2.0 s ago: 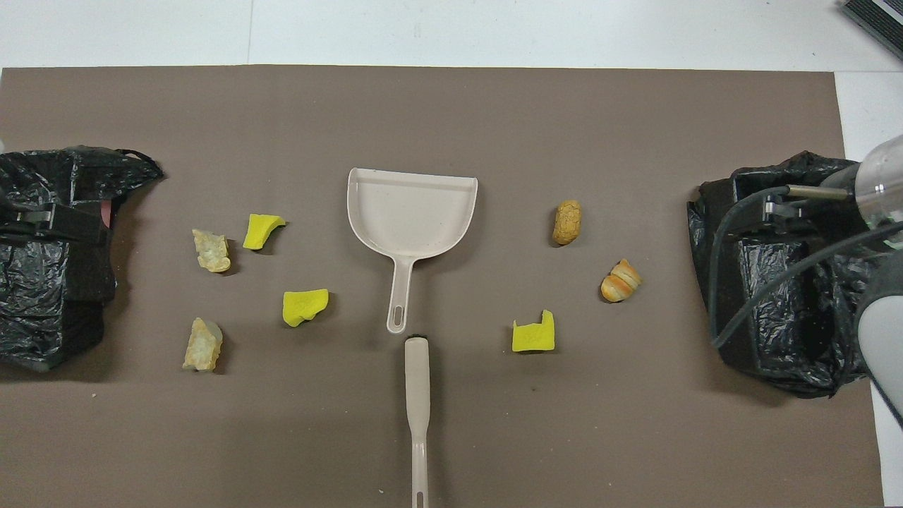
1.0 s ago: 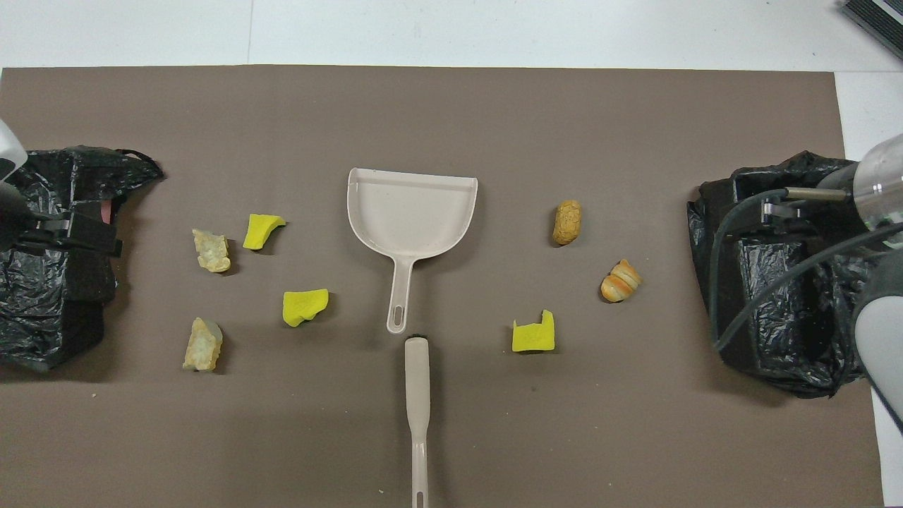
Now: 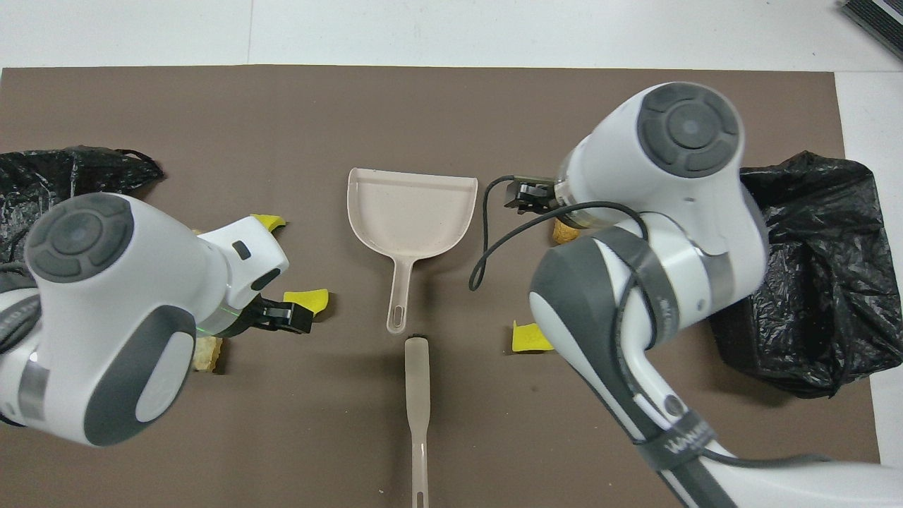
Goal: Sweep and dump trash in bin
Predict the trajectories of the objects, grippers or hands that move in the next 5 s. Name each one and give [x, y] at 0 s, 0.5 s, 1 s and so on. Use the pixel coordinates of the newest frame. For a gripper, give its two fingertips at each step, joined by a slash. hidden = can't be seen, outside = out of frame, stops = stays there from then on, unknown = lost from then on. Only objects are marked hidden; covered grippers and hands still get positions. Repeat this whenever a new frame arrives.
beige dustpan: [411, 226] [411, 226] [411, 226] [411, 226] [416, 227] [425, 204] [422, 194] [431, 199] [447, 231] [445, 260] [426, 266]
beige hand brush: [418, 421] [418, 421] [418, 421] [418, 421] [418, 421] [407, 430] [395, 421] [334, 371] [243, 318] [178, 284] [194, 277]
robot's left gripper: [306, 330]/[244, 323] [374, 387]/[318, 380] [431, 442]/[377, 436] [442, 461]/[391, 459] [423, 452]/[409, 452] [409, 436]/[395, 438] [379, 417]/[364, 420] [308, 363]/[292, 368] [210, 323]/[195, 326] [161, 308]/[146, 309] [212, 306]/[197, 306]
robot's right gripper: [570, 218]/[510, 207] [477, 242]/[422, 228] [437, 278]/[386, 266] [416, 295]/[374, 286] [408, 299]/[390, 295] [430, 273]/[412, 272] [486, 242]/[470, 252] [527, 241]/[518, 258] [539, 237]/[540, 255] [520, 245]/[520, 262] [504, 256]/[502, 274]

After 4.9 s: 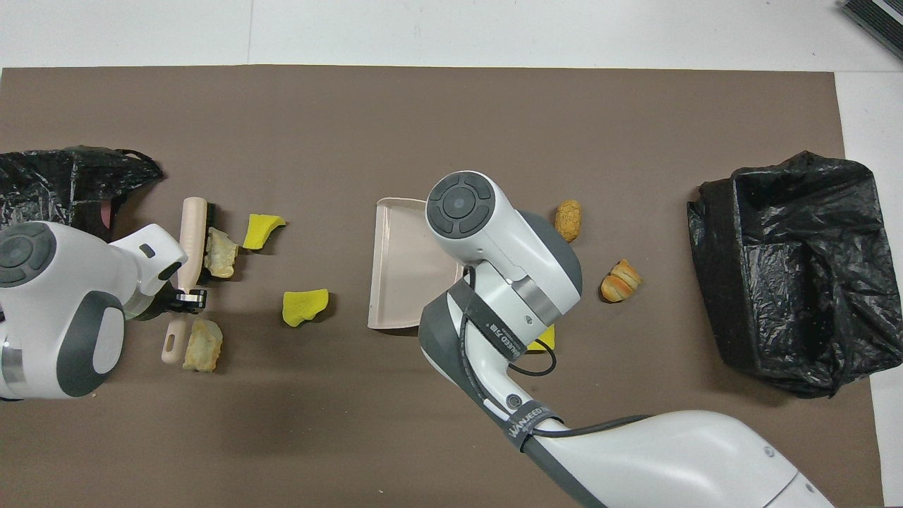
beige dustpan: [426, 265] [422, 271] [422, 276] [422, 277] [424, 278] [416, 291] [415, 298] [418, 300] [427, 301] [433, 298] [440, 288]
beige hand brush: [188, 277] [245, 282] [321, 302] [364, 308] [265, 333] [172, 394] [209, 404] [287, 376] [365, 351] [382, 338] [362, 331]
pale rough food chunk: [220, 253] [272, 255] [347, 273] [395, 284] [401, 287] [395, 300] [396, 308] [400, 311] [419, 306] [431, 302] [439, 295]
pale pastry piece with orange stripes: [203, 344] [203, 344] hidden hidden hidden [203, 344] [218, 333] [289, 296] [367, 266] [403, 255] [411, 254]
small yellow sponge scrap: [262, 230] [285, 223] [346, 235] [416, 260] [430, 265] [422, 278] [423, 286] hidden hidden hidden hidden
yellow sponge scrap: [303, 305] [303, 305] [344, 328] [350, 334] [350, 334] [349, 336] [345, 339] [348, 339] [397, 335] [413, 332] [411, 327]
robot's left gripper: [205, 306]/[190, 306] [287, 316]/[273, 319] [373, 338]/[359, 340] [375, 335]/[360, 339] [272, 355]/[257, 364] [193, 407]/[178, 418] [224, 433]/[209, 442] [305, 396]/[291, 403] [384, 374]/[370, 377] [406, 369]/[392, 370] [355, 357]/[340, 358]
robot's right gripper: [503, 256]/[502, 273] [498, 267]/[498, 284] [500, 266]/[500, 283] [500, 261]/[501, 278] [502, 256]/[504, 274] [493, 267]/[495, 284] [496, 277]/[498, 294] [499, 278]/[502, 295] [513, 276]/[516, 293] [515, 274]/[518, 291] [528, 258]/[530, 276]

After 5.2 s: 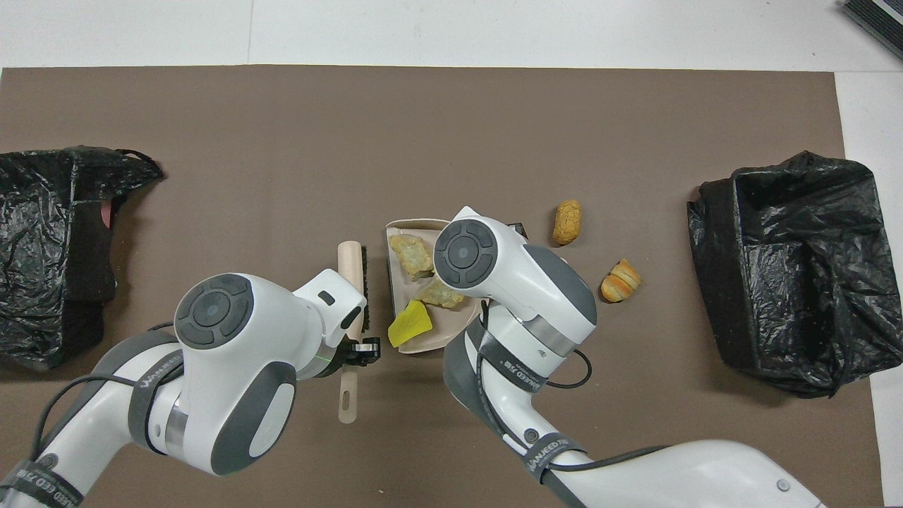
beige dustpan: [443, 284] [518, 247] [602, 233] [731, 249] [855, 270] [873, 275] [878, 281] [886, 278] [833, 243] [706, 171] [569, 138]
beige hand brush: [351, 329] [363, 368] [382, 404] [395, 420] stops
pale rough food chunk: [442, 292] [513, 259] [596, 248] [727, 264] [854, 282] [852, 289] [801, 301] [807, 301] hidden hidden [807, 301]
pale pastry piece with orange stripes: [411, 255] [491, 212] [576, 195] [703, 210] [825, 233] [830, 240] [794, 253] [766, 267] stops
small yellow sponge scrap: hidden [566, 216] [617, 217] [746, 230] [872, 247] [876, 254] [832, 263] [804, 258] hidden [804, 258] [804, 258]
yellow sponge scrap: [409, 325] [476, 288] [559, 278] [695, 299] [824, 323] [821, 325] [776, 328] [773, 334] [773, 334] hidden [773, 334]
robot's left gripper: [352, 360]/[337, 362] [363, 384]/[348, 386] [400, 441]/[385, 443] [409, 425]/[368, 433] [350, 349]/[295, 360] [272, 271]/[218, 280] [209, 242]/[148, 248] [163, 235]/[96, 241] [157, 232]/[89, 237] [134, 225]/[62, 231] [123, 234]/[46, 234]
robot's right gripper: [527, 258]/[528, 276] [595, 234]/[592, 252] [735, 239]/[734, 259] outside outside outside outside outside outside [810, 241]/[792, 258] [609, 230]/[588, 236]

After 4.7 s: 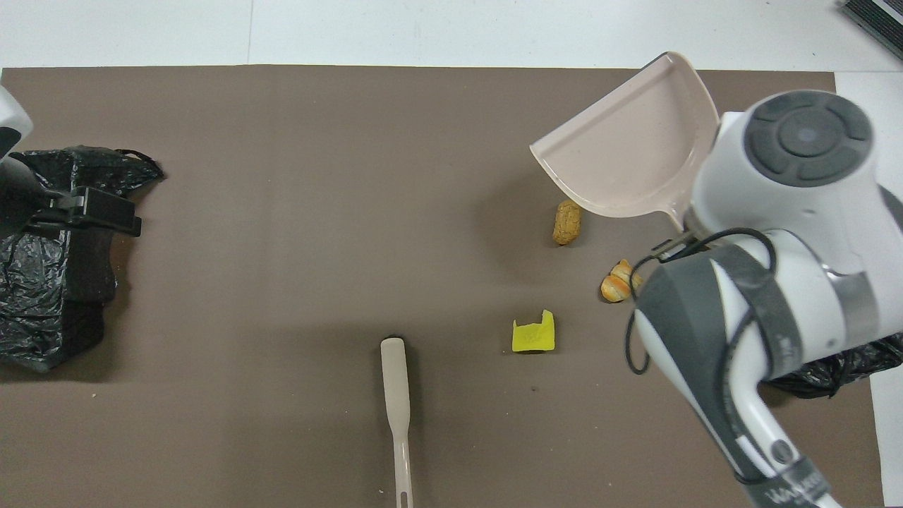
beige dustpan: [639, 148] [508, 130] [457, 164] [413, 193] [392, 202] stops
robot's left gripper: [132, 227]/[56, 229] [118, 239]/[41, 240] [112, 244]/[36, 245] [112, 271]/[36, 267] [113, 274]/[37, 270] [114, 275]/[38, 270] [120, 268]/[44, 264] [220, 234]/[152, 225] [341, 226]/[282, 222] [403, 256]/[351, 257] [397, 265]/[371, 267]
robot's right gripper: [704, 238]/[683, 249] [536, 226]/[515, 228] [434, 263]/[416, 261] [410, 278]/[393, 277] [399, 278]/[382, 278] [403, 273]/[381, 272] [414, 299]/[373, 300] [434, 395]/[381, 401] [428, 461]/[379, 470] [430, 475]/[389, 484] [417, 479]/[403, 482]

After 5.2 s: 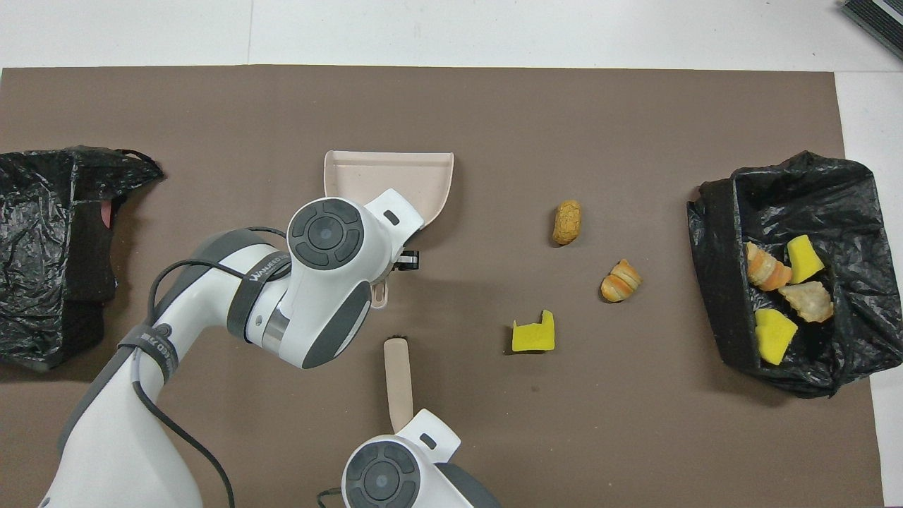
beige dustpan: [388, 206] [363, 185] [361, 214] [372, 234] [406, 306] [422, 312] [411, 291] [411, 291] [411, 293] [422, 311] [439, 328]
beige hand brush: [402, 422] [461, 421] [582, 370] [627, 343] [638, 314] [607, 272] [572, 283] [488, 332] [491, 341] hidden [582, 362]
golden brown nugget: [567, 222] [567, 222] [567, 222] [567, 222] [567, 222] [567, 222] [529, 237] [434, 275] [424, 275] [439, 293] [453, 309]
small striped croissant: [619, 281] [619, 281] [619, 281] [619, 281] [615, 281] [579, 259] [544, 272] [432, 320] [422, 322] [430, 340] [444, 357]
robot's left gripper: [388, 263]/[371, 262] [344, 248]/[327, 243] [309, 268]/[295, 257] [304, 280]/[298, 263] [330, 320]/[327, 302] [351, 335]/[347, 318] [342, 325]/[335, 309] [342, 327]/[335, 311] [342, 326]/[336, 309] [351, 333]/[349, 315] [367, 351]/[364, 333]
robot's right gripper: [415, 482]/[400, 484] [461, 489]/[444, 487] [578, 433]/[561, 429] [654, 392]/[638, 387] [639, 362]/[624, 359] [620, 318]/[605, 318] [596, 328]/[582, 332] [519, 377]/[505, 382] [523, 393]/[507, 397] [570, 408]/[554, 406] [587, 417]/[571, 416]

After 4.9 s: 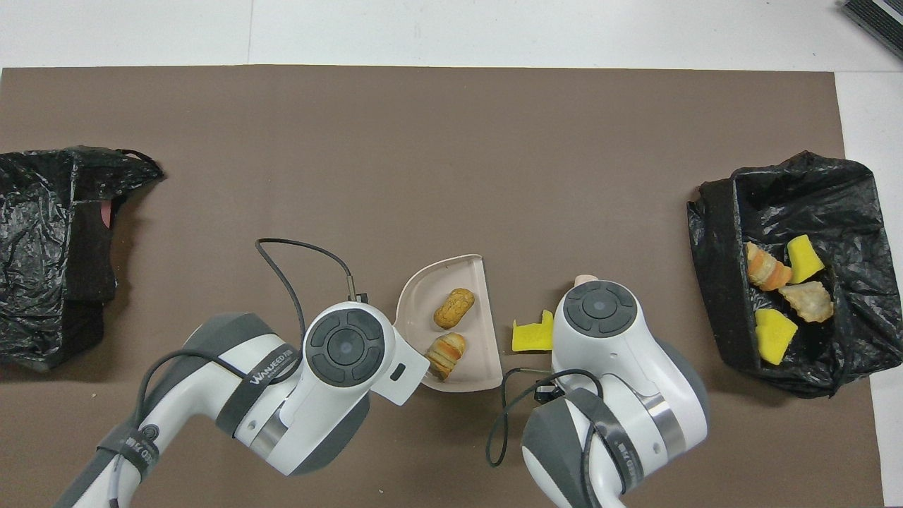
beige dustpan: [439, 327] [439, 332] [439, 332] [379, 279] [308, 237] [261, 220] [113, 244] [20, 272] [3, 262] hidden hidden
beige hand brush: [587, 361] [567, 365] [501, 384] [471, 385] [433, 405] [411, 421] stops
notched yellow sponge scrap: [533, 334] [533, 334] [463, 375] [406, 324] [336, 286] [287, 272] [128, 302] [19, 329] hidden [7, 310] [7, 315]
golden brown nugget: [453, 308] [453, 312] [453, 312] [393, 261] [325, 220] [278, 203] [130, 224] [20, 249] hidden [21, 252] [48, 267]
small striped croissant: [444, 356] [444, 360] [444, 358] [386, 307] [317, 268] [270, 254] [116, 275] [6, 299] hidden hidden [3, 286]
robot's left gripper: [367, 348]/[365, 330] [366, 353]/[363, 336] [362, 351]/[359, 334] [308, 303]/[304, 286] [228, 259]/[225, 241] [116, 243]/[114, 223] outside outside outside outside outside
robot's right gripper: [587, 416]/[571, 414] [553, 436]/[537, 438] [519, 440]/[503, 443] [504, 427]/[487, 428] [432, 470]/[416, 470] [418, 483]/[403, 484] [425, 485]/[407, 485] [434, 473]/[389, 473] [480, 381]/[426, 373] [589, 315]/[530, 300] [719, 281]/[642, 266]

